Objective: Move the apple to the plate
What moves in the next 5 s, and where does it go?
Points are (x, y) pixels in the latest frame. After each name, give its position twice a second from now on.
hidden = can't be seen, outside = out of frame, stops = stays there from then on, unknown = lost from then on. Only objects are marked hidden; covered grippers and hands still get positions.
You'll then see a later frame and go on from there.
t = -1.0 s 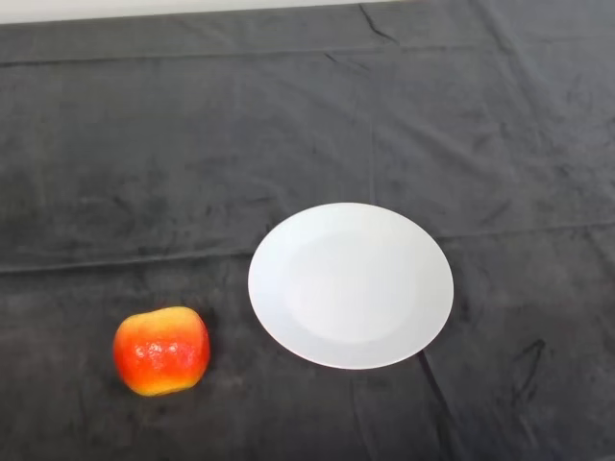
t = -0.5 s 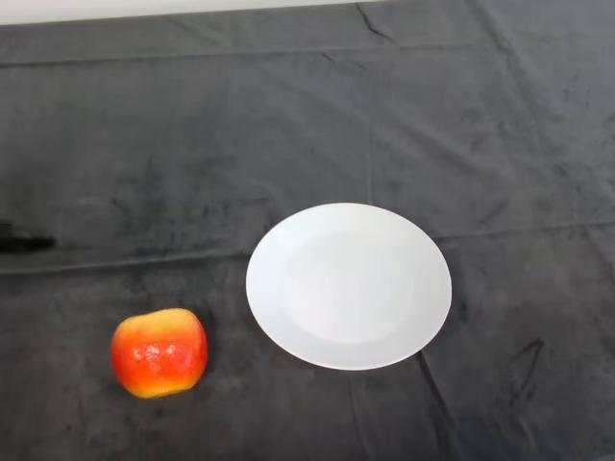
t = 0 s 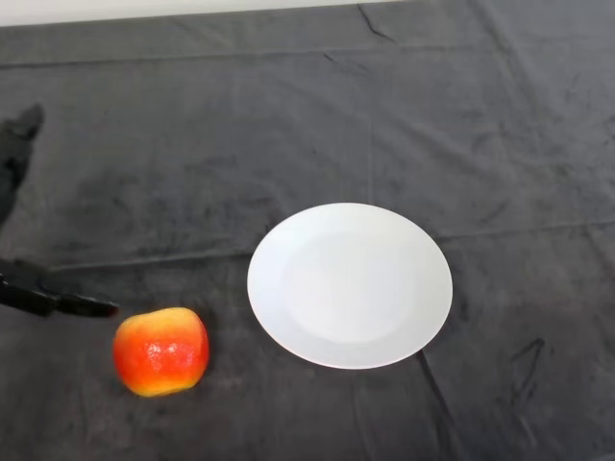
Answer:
red and yellow apple: (161, 352) (161, 352) (161, 352) (165, 339) (177, 303) (235, 233) (312, 259) (342, 296) (346, 309) (379, 304) (382, 303)
robot's left hand: (68, 219) (128, 281) (166, 324) (190, 322) (209, 303) (271, 230) (349, 258) (379, 297) (382, 315) (363, 305) (316, 258)

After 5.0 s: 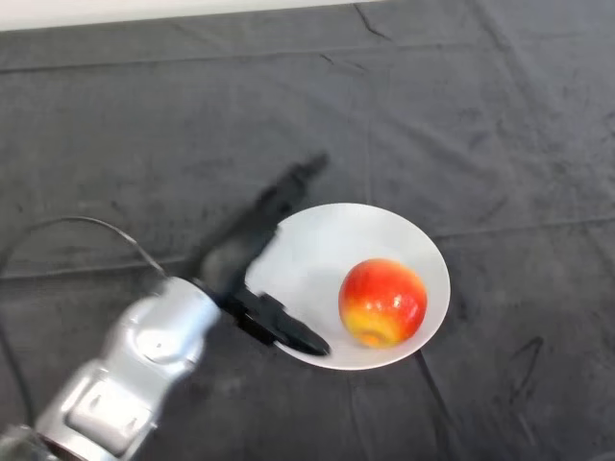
red and yellow apple: (382, 303) (368, 299) (336, 308) (362, 306) (361, 301) (349, 303) (365, 307) (344, 303) (362, 305) (349, 303) (355, 303)
robot's left hand: (316, 258) (176, 143) outside outside outside outside outside outside outside outside outside

